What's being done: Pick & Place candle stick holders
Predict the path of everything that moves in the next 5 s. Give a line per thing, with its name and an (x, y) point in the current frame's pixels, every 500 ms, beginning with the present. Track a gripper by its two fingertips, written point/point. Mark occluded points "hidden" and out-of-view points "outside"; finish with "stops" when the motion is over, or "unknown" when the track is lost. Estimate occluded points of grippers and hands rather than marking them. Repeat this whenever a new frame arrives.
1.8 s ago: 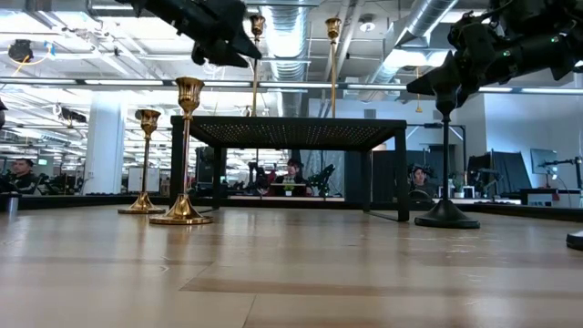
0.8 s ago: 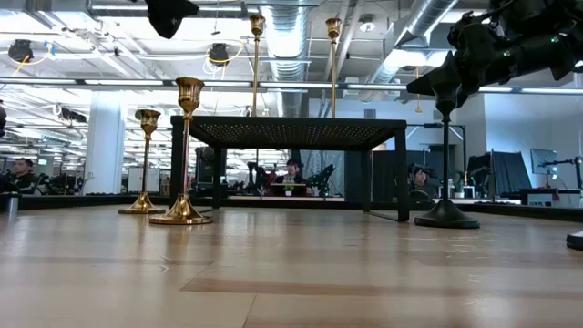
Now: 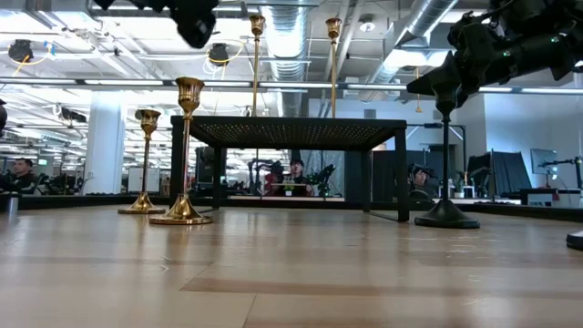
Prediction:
robot's left gripper: (215, 4)/outside outside (229, 1)/outside outside (218, 2)/(218, 2) outside (167, 22)/(166, 22) (169, 5)/(168, 5) (169, 3)/(169, 3) (170, 1)/(169, 1) (175, 6)/(174, 6)

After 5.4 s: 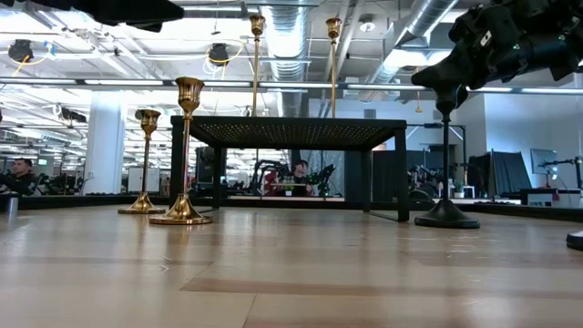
black candlestick holder: (446, 155) (446, 155) (446, 155) (446, 155) (446, 155) (446, 155) (445, 154) (444, 154) (421, 93) (397, 45) (363, 48)
robot's left gripper: (182, 13)/(181, 13) (189, 31)/(189, 31) stops
robot's right gripper: (411, 80)/(411, 80) (430, 85)/(430, 85) (461, 69)/(461, 69) (461, 112)/(461, 112) (466, 137)/(465, 139) (459, 145)/(449, 153) (444, 146)/(435, 153) (439, 149)/(438, 149) (431, 82)/(431, 82) (392, 29)/(392, 29) (346, 29)/(346, 29)

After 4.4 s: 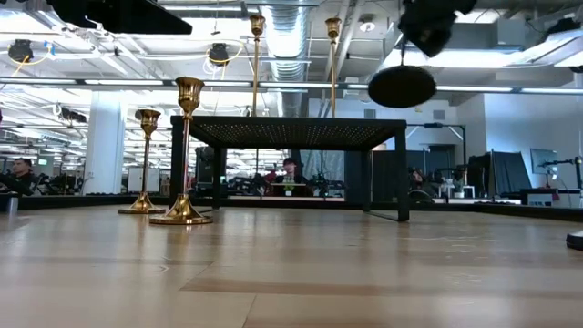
black candlestick holder: (404, 45) (370, 48) (336, 50) (320, 53) (308, 56) (304, 57) (321, 60) (343, 68) (353, 76) stops
robot's right gripper: (402, 28)/(402, 28) (352, 26)/(352, 26) (333, 39)/(333, 39) (324, 36)/(324, 36) (305, 49)/(305, 49) (306, 51)/(306, 51) (327, 65)/(327, 65) (347, 68)/(347, 68) (352, 75)/(352, 75) stops

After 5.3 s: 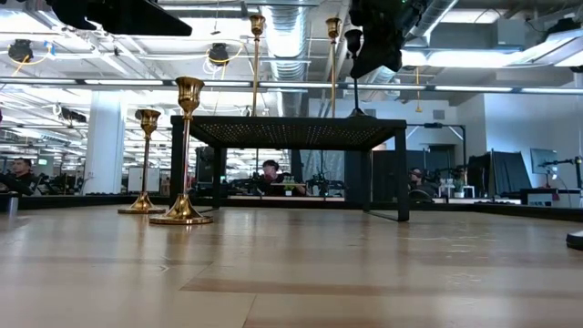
robot's right gripper: (354, 76)/(354, 76) (354, 76)/(354, 77) (354, 75)/(355, 78) (366, 82)/(367, 85) (412, 96)/(412, 99) (409, 89)/(409, 89) (447, 89)/(447, 89) (469, 90)/(469, 90) (467, 100)/(467, 100) (493, 102)/(493, 102) (552, 101)/(552, 101)

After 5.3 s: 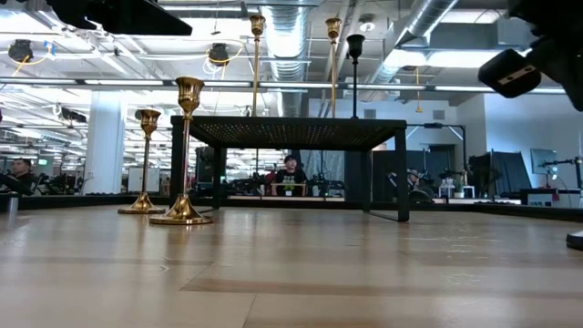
black candlestick holder: (581, 148) (581, 148) (581, 148) (581, 148) (581, 148) (581, 148) (581, 148) (581, 148) (581, 147) (561, 110) (504, 41)
robot's right gripper: (581, 109)/(581, 109) outside outside outside outside outside outside outside outside (569, 135)/(568, 136) (488, 24)/(488, 24)

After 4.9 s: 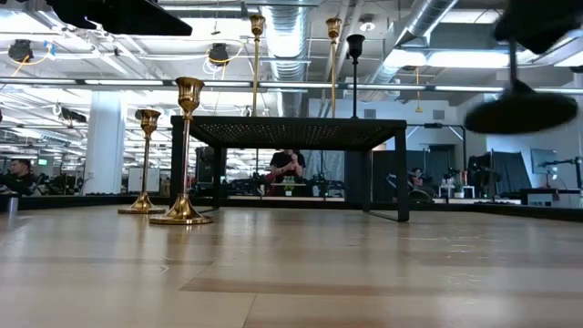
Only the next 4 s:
black candlestick holder: (516, 38) (459, 54) (407, 68) (363, 54) (342, 57) (322, 60) (326, 54) (330, 50) (330, 48)
robot's right gripper: (500, 38)/(499, 39) (446, 56)/(446, 56) (402, 74)/(402, 74) (359, 42)/(359, 42) (335, 43)/(335, 43) (318, 61)/(318, 61) (327, 57)/(327, 57) (330, 50)/(330, 50) (331, 44)/(331, 44)

